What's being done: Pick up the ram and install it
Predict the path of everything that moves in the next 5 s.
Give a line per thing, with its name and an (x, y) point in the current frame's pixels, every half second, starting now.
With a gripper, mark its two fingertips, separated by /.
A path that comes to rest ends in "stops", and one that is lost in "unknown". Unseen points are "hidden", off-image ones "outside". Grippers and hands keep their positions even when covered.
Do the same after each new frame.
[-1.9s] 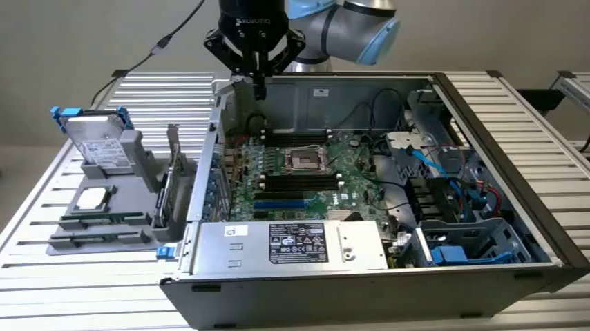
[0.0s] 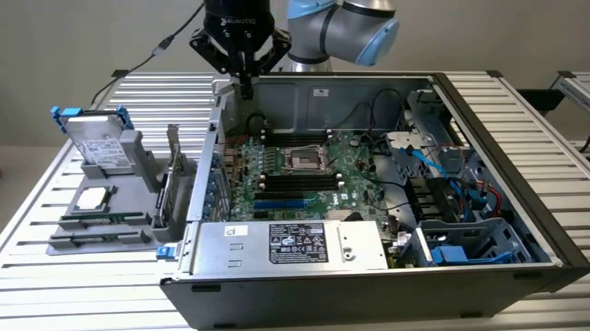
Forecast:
gripper: (247, 96)/(247, 96) (230, 96)/(230, 96) (214, 98)/(214, 98) (200, 100)/(200, 100) (189, 101)/(188, 101) (177, 103)/(176, 103) (162, 105)/(162, 105) (147, 109)/(147, 109) (131, 115)/(131, 115) (118, 120)/(117, 120) (108, 127)/(108, 127)

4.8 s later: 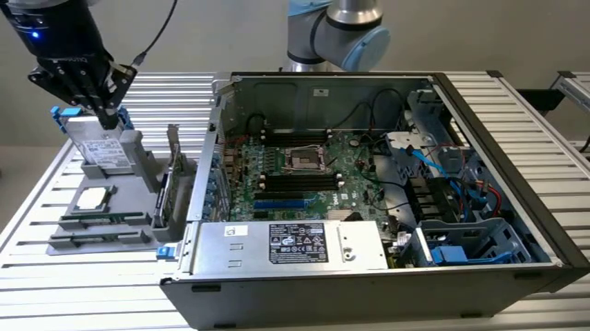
gripper: (112, 124)/(112, 124) (103, 131)/(103, 131) (94, 138)/(94, 138) (87, 145)/(87, 145) (81, 153)/(80, 153) (76, 160)/(76, 160) (74, 164)/(74, 164) stops

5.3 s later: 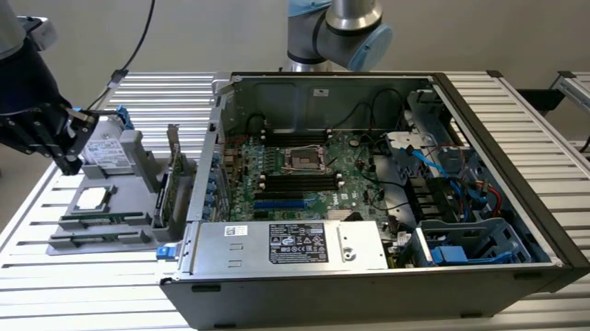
gripper: (74, 169)/(73, 169) (73, 170)/(73, 170) (74, 171)/(73, 171) (74, 173)/(74, 173) (74, 175)/(74, 175) (74, 177)/(74, 177) (74, 178)/(74, 178) (74, 179)/(74, 179) (75, 181)/(75, 181) stops

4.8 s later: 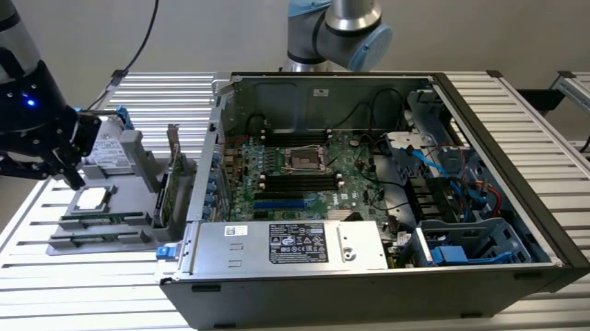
gripper: (76, 184)/(76, 184) (77, 186)/(77, 186) (78, 188)/(78, 188) (79, 190)/(79, 190) (80, 192)/(80, 192) (81, 194)/(81, 194) (83, 196)/(83, 196) (84, 198)/(84, 198) (84, 198)/(84, 198) (84, 196)/(82, 201) (87, 192)/(80, 206)

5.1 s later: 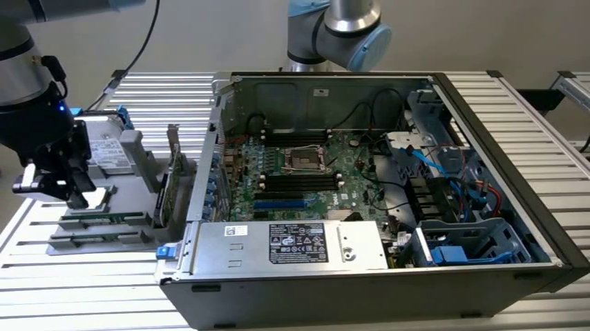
gripper: (87, 192)/(80, 207) (89, 196)/(82, 211) (90, 200)/(83, 215) (92, 204)/(86, 218) (94, 208)/(88, 222) (97, 212)/(91, 226) (98, 216)/(93, 230) (100, 221)/(95, 235) (104, 225)/(99, 239) (109, 227)/(104, 241) (109, 228)/(105, 242)

